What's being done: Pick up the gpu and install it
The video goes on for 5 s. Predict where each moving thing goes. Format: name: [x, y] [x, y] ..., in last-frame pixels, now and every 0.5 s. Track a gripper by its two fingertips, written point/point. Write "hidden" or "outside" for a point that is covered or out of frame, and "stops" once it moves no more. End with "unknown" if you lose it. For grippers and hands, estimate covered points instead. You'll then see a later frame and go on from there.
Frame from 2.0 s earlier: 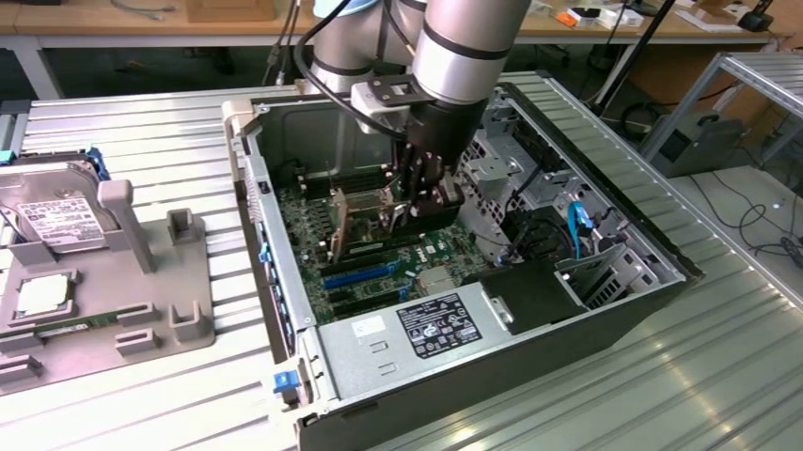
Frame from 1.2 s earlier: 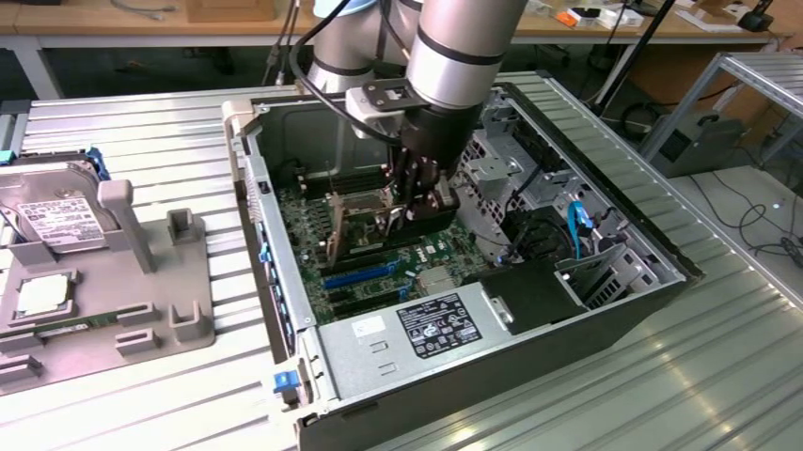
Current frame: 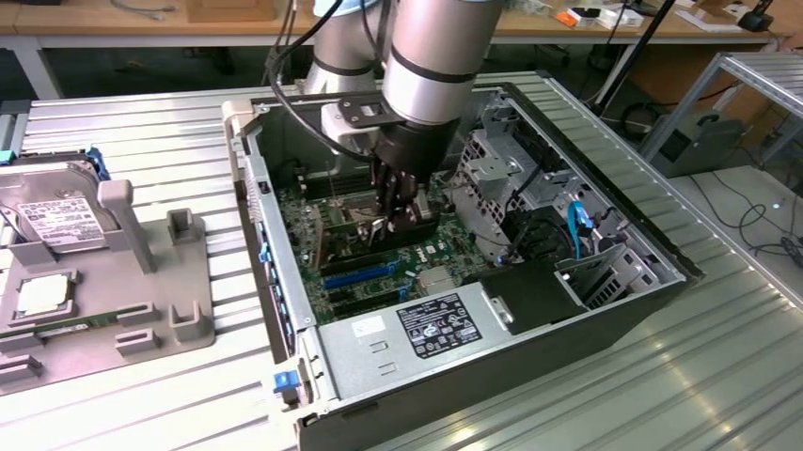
graphics card with metal bracket: [375, 236] [367, 242] [362, 247] [359, 251] [357, 254] stops
gripper: [383, 224]/[388, 235] [374, 229]/[379, 240] [370, 233]/[375, 244] [366, 238]/[371, 249] [361, 241]/[366, 252] [360, 244]/[365, 255] stops

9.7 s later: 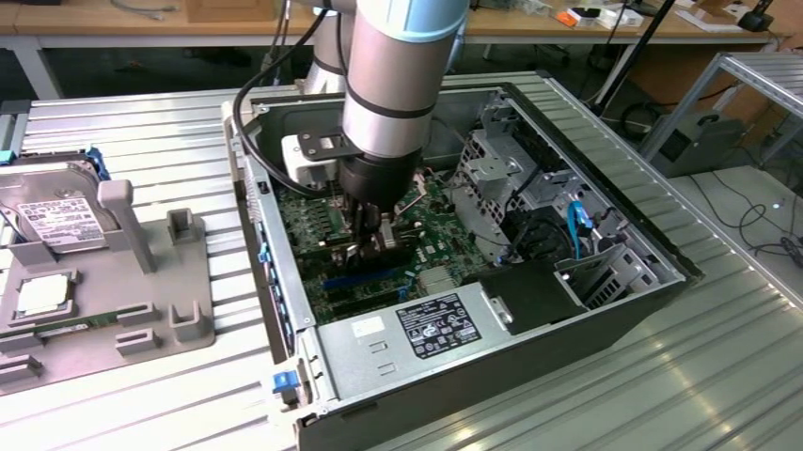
gripper: [356, 249]/[360, 260] [357, 249]/[361, 260] [357, 250]/[361, 261] [356, 251]/[361, 262] [356, 251]/[361, 262] [356, 252]/[360, 264] [356, 251]/[361, 265] [355, 248]/[362, 268] [357, 229]/[364, 248] [361, 216]/[362, 219] [362, 213]/[362, 213]

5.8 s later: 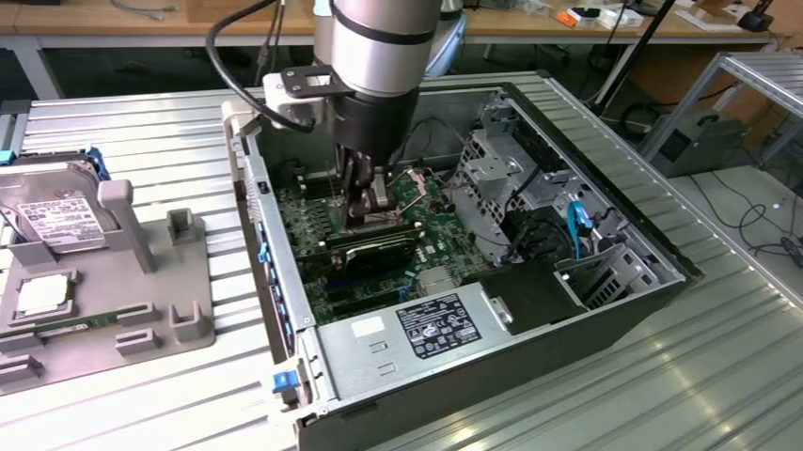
gripper: [352, 221]/[353, 222] [344, 233]/[344, 233] [343, 243]/[343, 243] [343, 243]/[343, 243] [343, 244]/[343, 244] [342, 245]/[342, 245] [342, 246]/[342, 246] [341, 247]/[342, 247] [341, 250]/[341, 250] stops

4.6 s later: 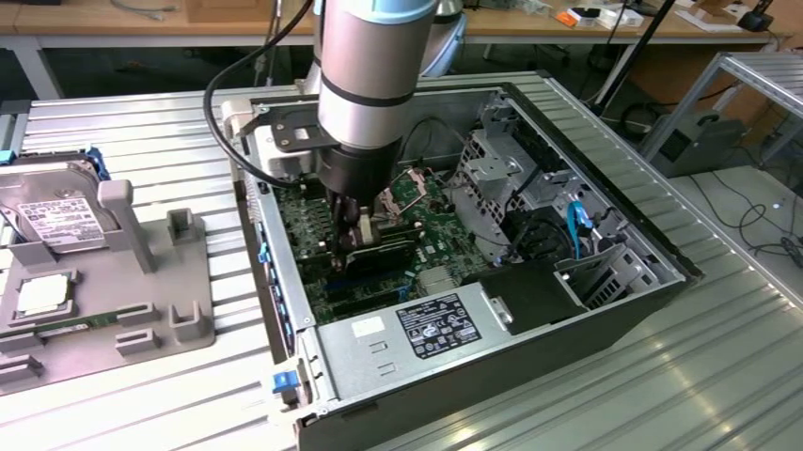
gripper: [341, 252]/[342, 253] [341, 255]/[341, 255] [344, 242]/[344, 242] [362, 236]/[362, 236] [395, 233]/[395, 234] [399, 235]/[399, 235] [398, 239]/[398, 240] [398, 241]/[398, 241] [399, 239]/[399, 240] [404, 219]/[405, 219] [405, 217]/[405, 217]

